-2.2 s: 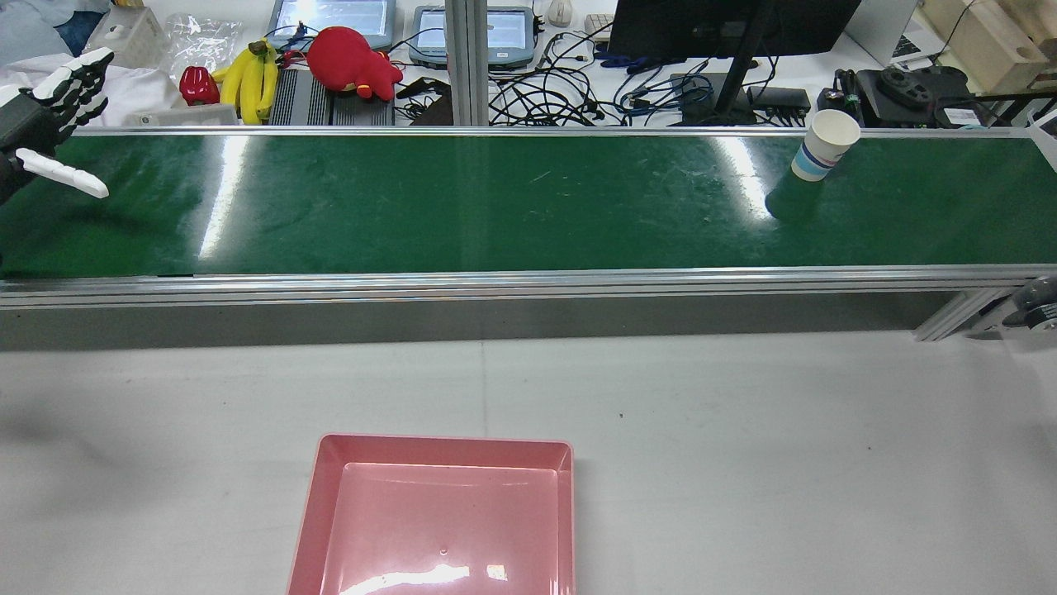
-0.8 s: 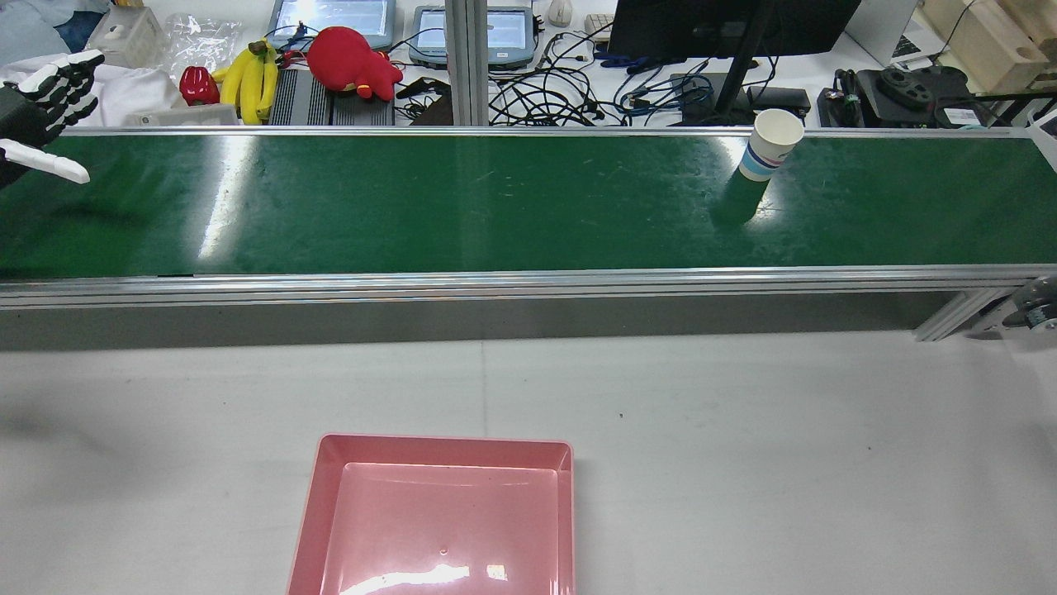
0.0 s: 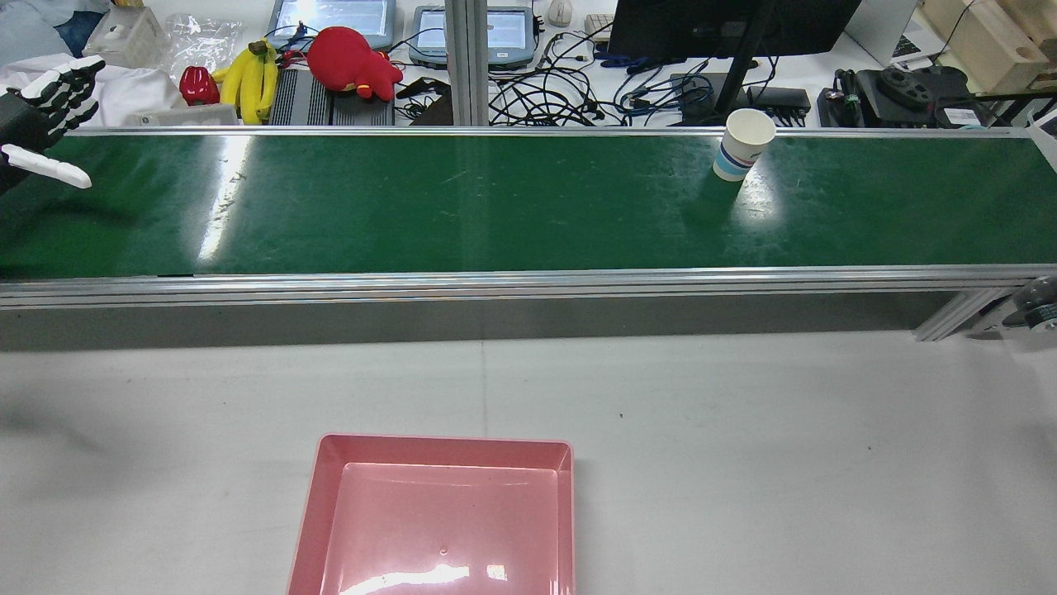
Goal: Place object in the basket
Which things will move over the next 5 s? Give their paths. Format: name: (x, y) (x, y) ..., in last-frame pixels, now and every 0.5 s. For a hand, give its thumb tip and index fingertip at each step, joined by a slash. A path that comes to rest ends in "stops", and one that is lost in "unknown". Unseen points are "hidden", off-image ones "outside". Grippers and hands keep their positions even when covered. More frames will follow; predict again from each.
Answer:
white paper cup with colored stripes: (743, 144) (726, 144) (707, 144) (688, 144) (669, 144) (650, 144) (632, 143) (613, 143) (595, 142) (575, 142) (555, 142)

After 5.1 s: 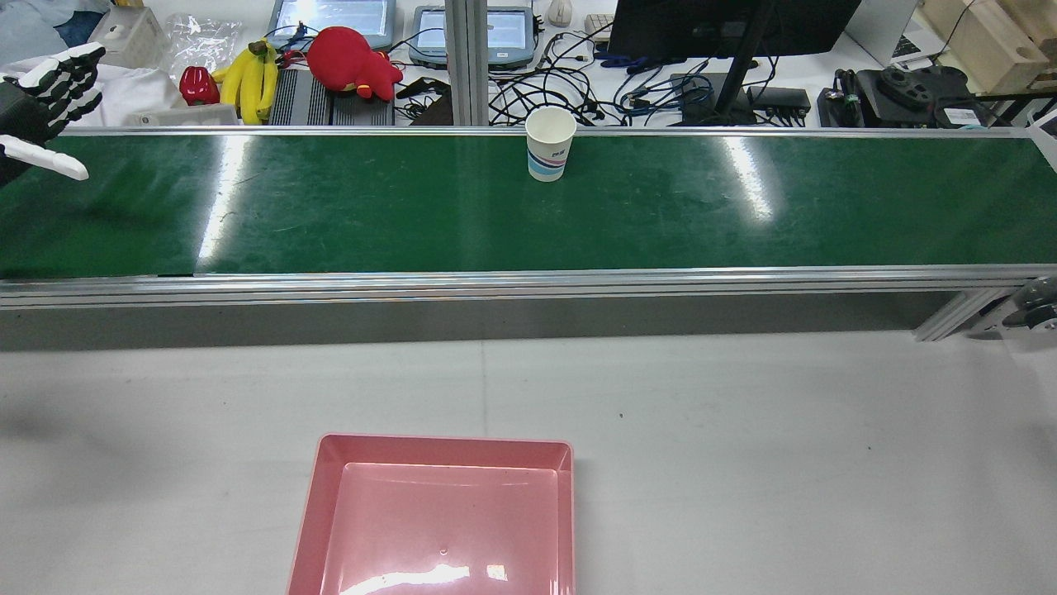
white paper cup with colored stripes: (550, 142) (530, 142) (510, 142) (491, 142) (471, 142) (449, 142) (429, 142) (410, 142) (387, 142) (367, 142) (348, 142)

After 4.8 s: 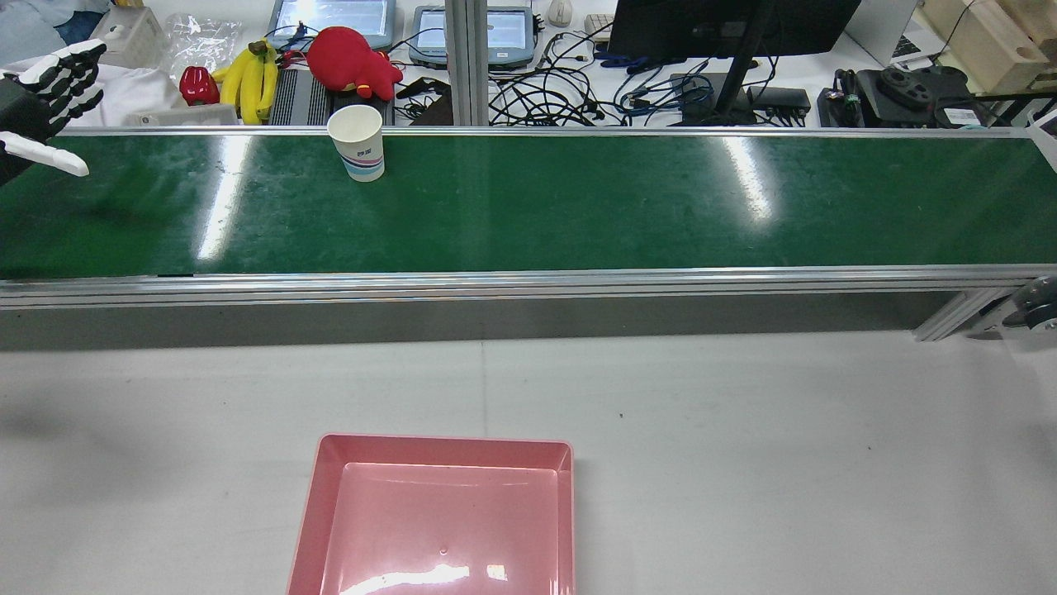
white paper cup with colored stripes: (357, 142) (339, 142) (318, 142) (297, 142) (275, 142) (254, 142) (233, 142) (211, 142) (190, 142) (167, 142) (147, 142)
black and white robot hand: (86, 172)/(104, 43) (86, 170)/(104, 41) (94, 170)/(111, 40) (103, 169)/(117, 39) (113, 173)/(126, 41) (126, 181)/(133, 48) (132, 184)/(137, 54) (137, 187)/(140, 59) (139, 185)/(142, 59) (139, 188)/(142, 66) (142, 192)/(151, 74)

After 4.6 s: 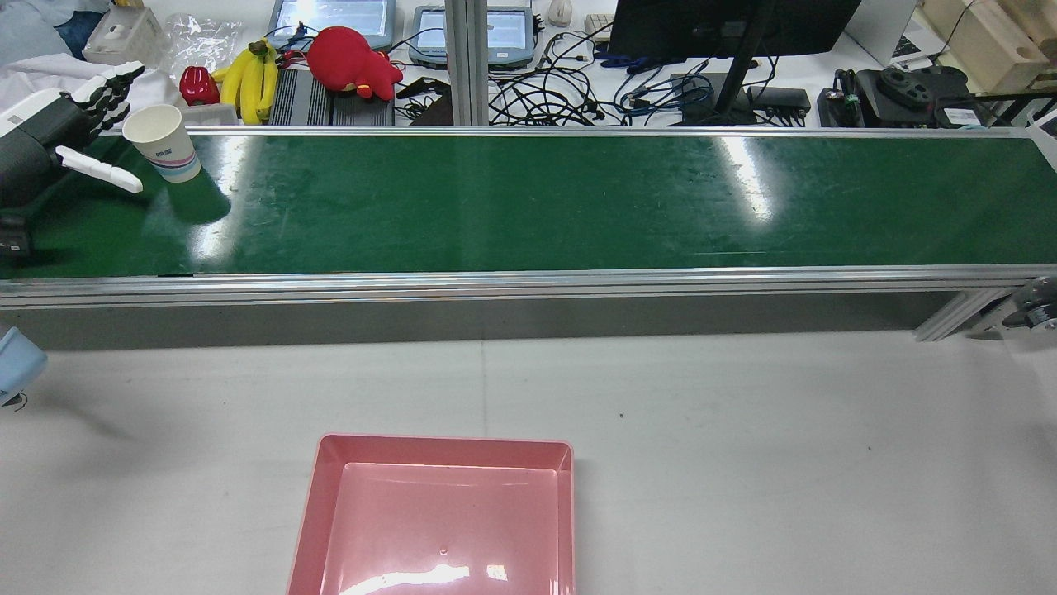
white paper cup with colored stripes: (162, 142) (142, 142) (124, 146) (124, 142) (132, 134) (162, 152) (260, 246) (351, 361) (406, 479) (429, 513) (453, 503)
black and white robot hand: (139, 188)/(142, 66) (144, 193)/(154, 76) (144, 188)/(163, 114) (151, 177)/(171, 117) (160, 164)/(178, 109) (187, 182)/(209, 126) (268, 293)/(314, 222) (351, 426)/(406, 340) (393, 528)/(467, 407) (384, 554)/(483, 400) (301, 495)/(425, 329)

